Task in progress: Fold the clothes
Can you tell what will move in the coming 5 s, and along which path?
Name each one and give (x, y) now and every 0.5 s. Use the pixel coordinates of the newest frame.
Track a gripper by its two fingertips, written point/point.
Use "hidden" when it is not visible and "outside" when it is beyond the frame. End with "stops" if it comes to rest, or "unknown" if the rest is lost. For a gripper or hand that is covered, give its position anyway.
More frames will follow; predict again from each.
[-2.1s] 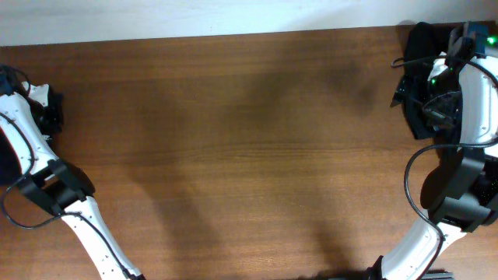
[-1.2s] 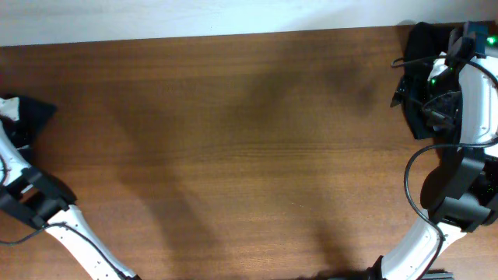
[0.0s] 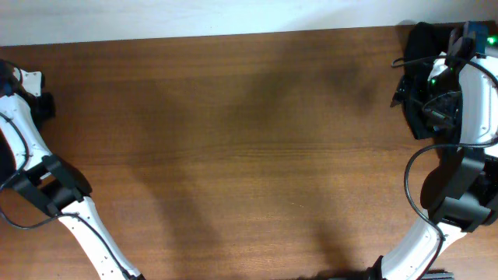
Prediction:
robot's left gripper: (45, 110)/(52, 109) (47, 102)/(64, 99) (25, 86)/(59, 71) (62, 56)/(105, 57) (39, 211)/(132, 258) outside outside (52, 171)/(132, 200) (125, 142)/(176, 170) (149, 161)/(191, 182) (155, 173)/(194, 191)

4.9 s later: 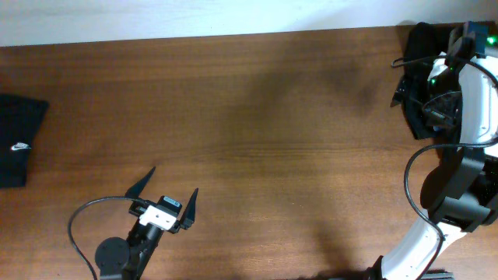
robot's left gripper: (154, 172)/(194, 191) (141, 176)/(183, 188) (116, 186)/(159, 181) (101, 192)/(143, 180) stops
robot's right gripper: (392, 105)/(427, 122) (392, 105)/(427, 122) (392, 105)/(427, 122) (392, 105)/(427, 122) (392, 105)/(427, 122) (392, 105)/(427, 122) (392, 105)/(427, 122) (388, 100)/(425, 116) (353, 90)/(400, 94) (401, 152)/(463, 142) (403, 212)/(460, 202)

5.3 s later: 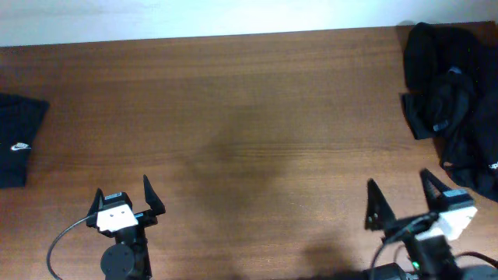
robot's right gripper: (373, 178)/(423, 169) (356, 163)/(401, 155) (352, 160)/(394, 156) (347, 166)/(386, 164) stops

